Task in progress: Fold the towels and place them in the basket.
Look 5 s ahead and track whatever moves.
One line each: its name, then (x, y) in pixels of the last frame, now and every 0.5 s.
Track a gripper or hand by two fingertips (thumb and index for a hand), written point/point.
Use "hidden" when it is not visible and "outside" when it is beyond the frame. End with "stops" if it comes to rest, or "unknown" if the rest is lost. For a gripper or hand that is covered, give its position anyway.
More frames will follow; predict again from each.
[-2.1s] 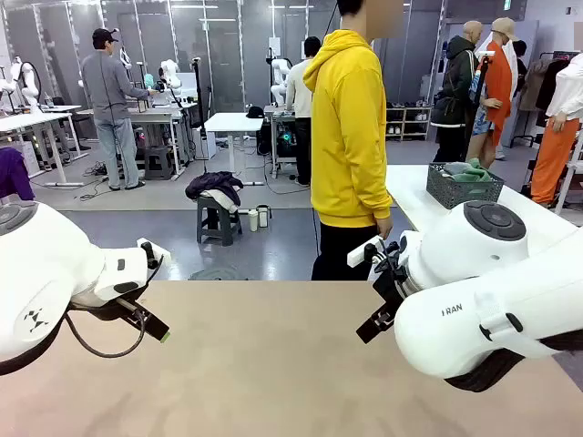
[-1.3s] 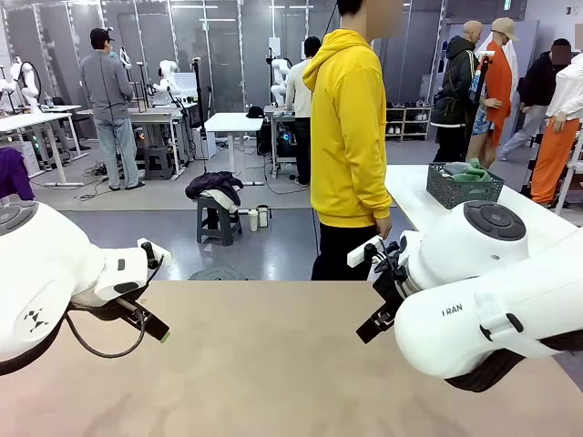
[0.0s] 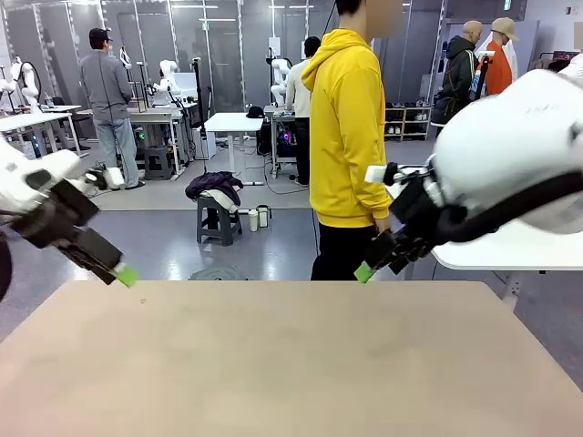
dark perforated basket: hidden (465, 186) (465, 186) (465, 186) (465, 186) (465, 186) (462, 184) (446, 180) (431, 165) (447, 143) (456, 135)
green towel with loop: hidden (471, 176) (471, 176) (471, 176) (471, 176) (471, 176) (469, 175) (455, 173) (437, 159) (442, 132) (439, 130)
green towel: hidden (475, 168) (475, 168) (475, 168) (475, 168) (475, 168) (471, 165) (454, 159) (431, 145) (439, 124) (435, 122)
gray towels: hidden (457, 171) (457, 171) (457, 171) (457, 171) (457, 171) (455, 170) (440, 166) hidden hidden (443, 133)
hand on the left: (387, 234)/(380, 240) (385, 235)/(374, 241) (382, 238)/(369, 244) (383, 245)/(369, 251) (390, 248)/(377, 255) (397, 234)/(384, 240) (385, 224)/(371, 229) (449, 178)/(445, 190) (449, 159)/(447, 174) (456, 131)/(458, 144) (464, 127)/(468, 134)
robot's left gripper: (133, 282)/(115, 279) outside/(13, 271) outside outside stops
robot's right gripper: (392, 271)/(360, 278) (462, 273)/(459, 251) (544, 274)/(563, 237) (548, 278)/(568, 240) stops

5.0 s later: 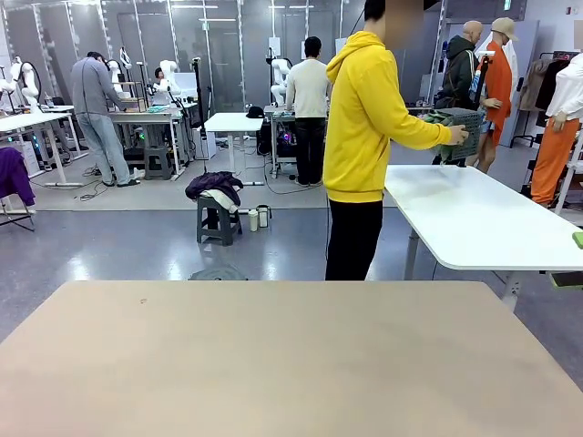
dark perforated basket: (456, 135) (457, 133) (460, 117) (458, 119) (445, 150) (467, 175) (519, 206) (541, 220) (545, 222) stops
green towel with loop: (439, 130) (437, 168) (437, 171) (437, 171) (437, 171) (437, 171) hidden hidden hidden (437, 171) (437, 171)
green towel: (435, 122) (400, 170) (398, 171) (398, 171) (398, 171) (398, 171) hidden hidden hidden (398, 171) (398, 171)
gray towels: (443, 133) (437, 151) (437, 157) (433, 169) (433, 169) hidden hidden hidden hidden (433, 169) (433, 169)
hand on the left: (464, 127)/(468, 134) (466, 127)/(470, 134) (467, 113)/(471, 121) (465, 112)/(470, 116) (455, 142)/(462, 150) (460, 173)/(468, 187) (505, 191)/(502, 202) (487, 206)/(480, 215) (428, 218)/(421, 226) (382, 228)/(375, 235) (386, 228)/(378, 235)
hand on the right: outside outside (426, 113)/(433, 108) (428, 108)/(435, 101) (424, 129)/(433, 126) (432, 146)/(444, 144) outside outside outside (417, 179)/(427, 176) (418, 168)/(431, 166)

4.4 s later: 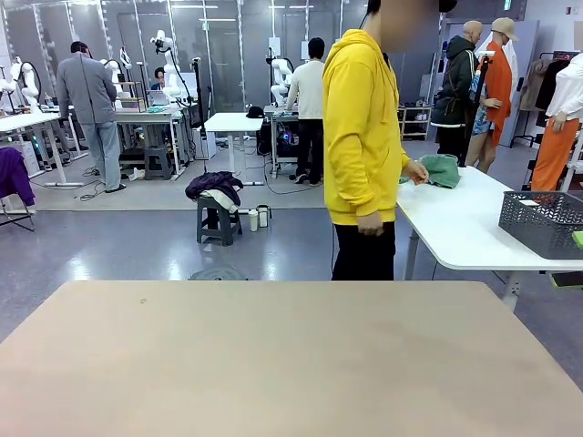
green towel with loop: (437, 171) (437, 171) (437, 171) (450, 148) (404, 185) (392, 217) (340, 238) (291, 254) (277, 225) (280, 281) (266, 368)
hand on the left: (381, 228)/(374, 235) (385, 228)/(378, 235) (390, 229)/(381, 236) (441, 165)/(439, 175) (432, 166)/(426, 179) (392, 188)/(388, 199) (316, 206)/(314, 215) (243, 218)/(239, 227) (211, 184)/(210, 196) (198, 179)/(190, 197) (202, 318)/(185, 324)
hand on the right: (416, 181)/(426, 178) (418, 170)/(430, 168) (420, 159)/(434, 158) (445, 118)/(455, 117) (432, 153)/(441, 155) (411, 178)/(418, 183) (380, 195)/(380, 204) (337, 217)/(334, 224) (338, 193)/(338, 202) (368, 183)/(371, 194) (336, 308)/(340, 315)

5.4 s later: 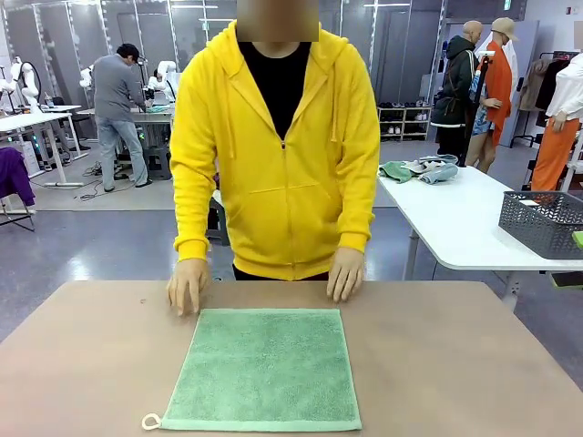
green towel: (398, 171) (398, 171) (398, 171) (398, 171) (398, 171) hidden hidden (409, 144) (408, 151) (414, 162) (418, 165)
hand on the left: (196, 310)/(180, 314) (256, 271)/(249, 279) (257, 284)/(248, 291) (324, 267)/(308, 270) (378, 226)/(367, 233) (413, 194)/(406, 200) (421, 176)/(413, 183) (410, 128)/(412, 134) (421, 123)/(424, 128) (428, 117)/(432, 123) (433, 118)/(437, 125)
hand on the right: (330, 295)/(336, 300) (352, 245)/(357, 253) (347, 234)/(349, 241) (351, 217)/(353, 224) outside outside outside (405, 115)/(410, 118) (407, 118)/(414, 115) outside outside
robot's left gripper: outside outside outside outside outside/(2, 284) (51, 345)/(65, 302) (58, 347)/(72, 305) (66, 351)/(83, 307) (119, 390)/(139, 342) (146, 410)/(165, 362) (157, 426)/(174, 379)
robot's right gripper: (551, 279)/(570, 241) (551, 279)/(570, 241) (551, 277)/(568, 240) (521, 270)/(522, 264) (464, 278)/(461, 306) (431, 305)/(431, 343) (427, 312)/(428, 352) (420, 316)/(424, 357) (384, 346)/(395, 394) (367, 363)/(375, 411) (356, 377)/(362, 425)

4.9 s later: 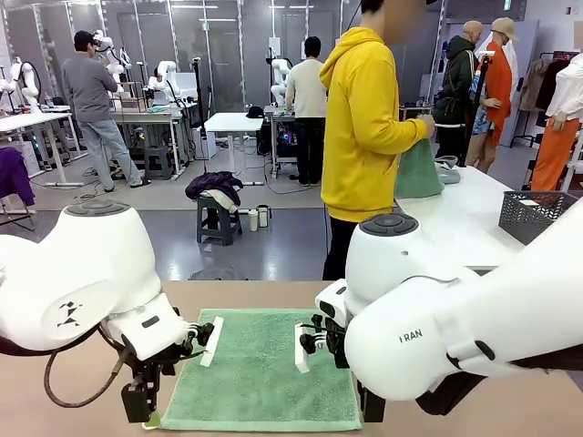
green towel with loop: (266, 370) (266, 370) (266, 370) (266, 370) (266, 370) (265, 370) (264, 371) (261, 369) (258, 366) (257, 362) (258, 357)
green towel: (417, 164) (420, 168) (420, 167) (424, 169) (458, 156) (466, 159) (445, 182) (434, 198) (435, 202) hidden hidden
hand on the left: (430, 117)/(435, 124) (443, 122)/(446, 128) (447, 119)/(451, 126) (458, 129)/(456, 140) (484, 118)/(487, 128) (484, 129)/(490, 137) (463, 168)/(462, 176) (461, 194)/(457, 203) (472, 203)/(466, 212) outside outside
robot's left gripper: (155, 424)/(172, 376) (165, 435)/(180, 388) outside/(180, 399) outside/(179, 407) outside/(176, 429) (175, 433)/(177, 424) (176, 429)/(176, 427) (173, 412)/(173, 410) (165, 404)/(165, 402) (165, 405)/(165, 403) (180, 351)/(181, 349)
robot's right gripper: (360, 376)/(367, 424) (351, 389)/(354, 435) (351, 398)/outside (352, 399)/outside (353, 423)/(353, 426) (352, 420)/(352, 423) (351, 423)/(351, 425) (349, 409)/(349, 411) (345, 389)/(345, 391) (343, 383)/(343, 385) (327, 340)/(327, 342)

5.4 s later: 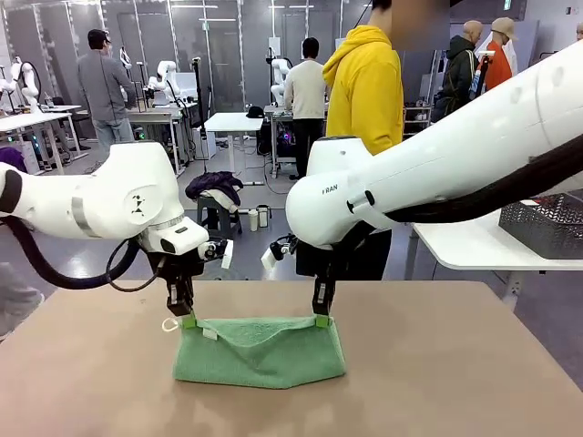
green towel with loop: (260, 352) (261, 346) stops
green towel: hidden hidden hidden hidden (462, 223) (470, 233) (474, 237) stops
hand on the left: outside outside outside outside (470, 221)/(464, 231) (471, 226)/(464, 236) (425, 233)/(416, 242) (383, 234)/(374, 243) (394, 229)/(384, 237) (398, 225)/(388, 232) (396, 220)/(387, 227)
robot's left gripper: (190, 325)/(191, 324) (190, 320)/(190, 319) (187, 324)/(187, 323) (187, 324)/(187, 323) (196, 323)/(196, 322) (194, 317)/(194, 317) (195, 319)/(195, 319) (198, 319)/(197, 305) (194, 313)/(195, 297) (188, 318)/(192, 300) (188, 319)/(192, 301)
robot's right gripper: (323, 326)/(323, 327) (328, 317)/(327, 318) (329, 316)/(328, 317) (328, 316)/(328, 317) (328, 317)/(328, 317) (326, 311)/(325, 311) (326, 312)/(324, 314) (330, 300)/(318, 313) (327, 293)/(316, 308) stops

